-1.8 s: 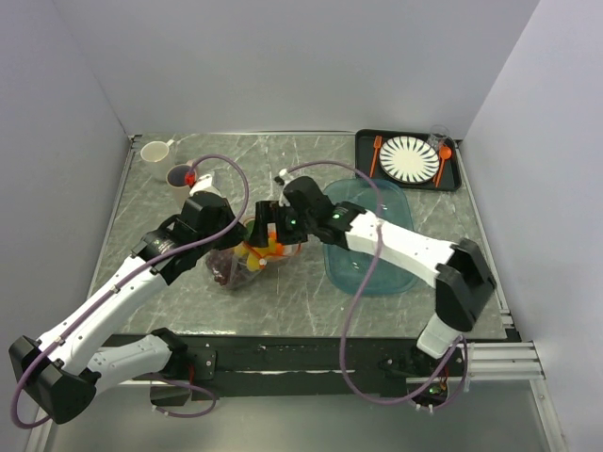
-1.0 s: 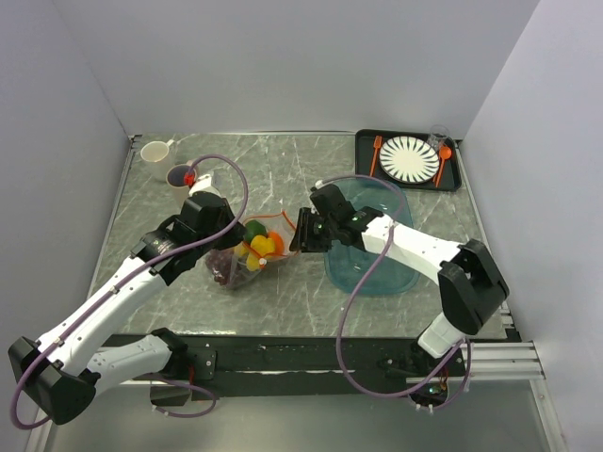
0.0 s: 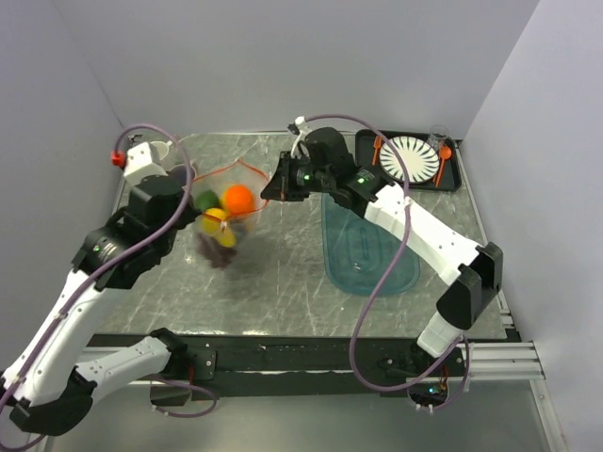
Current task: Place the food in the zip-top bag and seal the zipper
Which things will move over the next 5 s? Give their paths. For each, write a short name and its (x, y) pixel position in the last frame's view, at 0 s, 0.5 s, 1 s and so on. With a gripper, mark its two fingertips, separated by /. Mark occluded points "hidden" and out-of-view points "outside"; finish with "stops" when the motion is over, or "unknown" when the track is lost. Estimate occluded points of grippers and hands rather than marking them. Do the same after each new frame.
clear zip-top bag with orange zipper: (226, 207) (242, 240) (247, 243) (251, 245) stops
orange fruit: (238, 200) (262, 230) (267, 232) (269, 232) stops
yellow pear-shaped fruit: (218, 226) (247, 245) (264, 250) (265, 251) (266, 252) (267, 253) stops
green avocado: (207, 202) (242, 229) hidden (246, 227) (246, 228) (246, 228) (248, 229) stops
purple grapes: (216, 249) (223, 258) (224, 258) (228, 263) (226, 255) (224, 249) stops
robot's left gripper: (190, 196)/(190, 196) (228, 222)/(228, 222) (242, 222)/(260, 218) (224, 240)/(246, 225) (239, 269)/(250, 251) (250, 272)/(255, 255) (256, 274)/(259, 260) (258, 270)/(259, 268) stops
robot's right gripper: (262, 195)/(262, 195) (274, 236)/(274, 236) (285, 242)/(285, 242) (288, 244)/(288, 244) (289, 244)/(289, 244) (289, 245)/(289, 245) (290, 245)/(290, 245) (290, 245)/(290, 245) (287, 241)/(297, 243) (285, 248)/(300, 253) (267, 268)/(279, 272)

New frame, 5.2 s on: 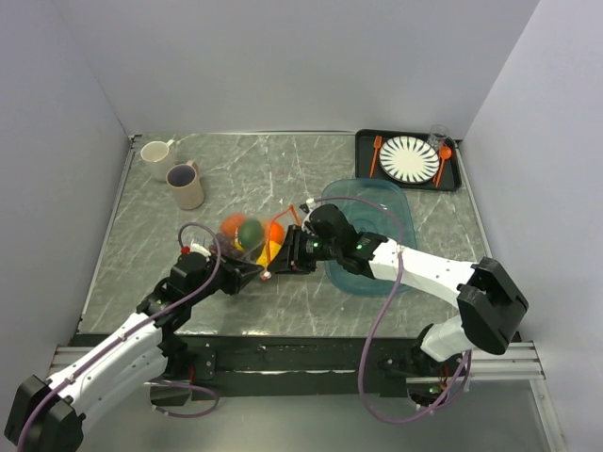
robot's right gripper: (268, 268)/(274, 271) (266, 272)/(271, 274) (265, 274)/(269, 276) (264, 274)/(265, 274) (263, 270)/(264, 271) (265, 269)/(265, 269) (266, 265)/(266, 265) (266, 263)/(267, 264) (266, 260)/(267, 261) (272, 252)/(273, 253) (279, 244)/(279, 244)

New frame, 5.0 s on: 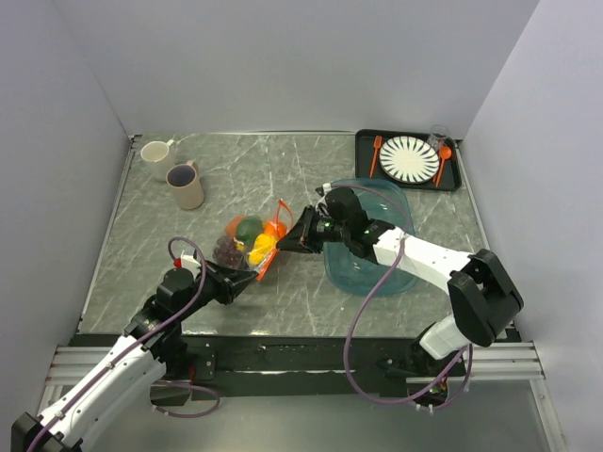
yellow pear-shaped fruit: (262, 249) (264, 249) (266, 248) (267, 248) (269, 248) (271, 249) (272, 249) (273, 249) (274, 254) stops
green avocado: (250, 230) (251, 230) (253, 230) (254, 230) (255, 230) (256, 230) (256, 230) (257, 230) (262, 232) stops
red-orange peach: (237, 227) (239, 227) (243, 226) (245, 226) (247, 225) stops
robot's right gripper: (278, 244)/(279, 245) (282, 242)/(283, 243) (287, 234)/(287, 234) (293, 227)/(293, 227) (298, 220)/(299, 220) (304, 213)/(305, 214) (312, 206)/(312, 206) (314, 204)/(314, 205) (315, 193)/(325, 205) (318, 204)/(331, 217) (291, 236)/(305, 245)

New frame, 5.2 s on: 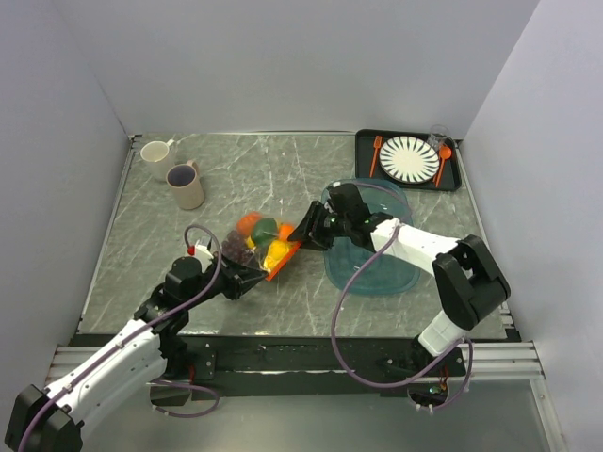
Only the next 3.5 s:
clear zip-top bag with orange zipper: (265, 243) (272, 241) (279, 239) (281, 240) (281, 239) (272, 238) (267, 237) (268, 236)
translucent teal tray: (371, 237) (371, 237) (370, 237) (370, 237) (370, 237) (353, 237) (345, 237) (345, 237)
orange fruit: (285, 234) (292, 227) (299, 222) (302, 224) (302, 224) (293, 221) (287, 219) (287, 219)
yellow pear-shaped fruit: (276, 253) (285, 249) (294, 245) (300, 248) (300, 248) (291, 244) (284, 242) (284, 242)
green avocado: (265, 232) (271, 228) (277, 224) (283, 226) (283, 226) (273, 224) (267, 222) (267, 222)
purple grapes: (237, 249) (248, 250) (257, 251) (259, 254) (258, 253) (251, 253) (245, 251) (243, 250)
red-orange peach: (250, 224) (255, 221) (259, 218) (261, 218) (261, 218) (253, 216) (245, 215) (245, 216)
robot's left gripper: (266, 273)/(266, 273) (266, 273)/(266, 270) (246, 256)/(255, 242) (233, 242)/(258, 226) (223, 243)/(250, 227) (226, 246)/(256, 231) (219, 237)/(249, 222) (198, 214)/(231, 198)
robot's right gripper: (289, 238)/(298, 244) (295, 229)/(295, 229) (306, 215)/(317, 216) (348, 197)/(375, 204) (343, 233)/(369, 239) (310, 239)/(335, 241) (318, 226)/(346, 229) (398, 201)/(429, 213)

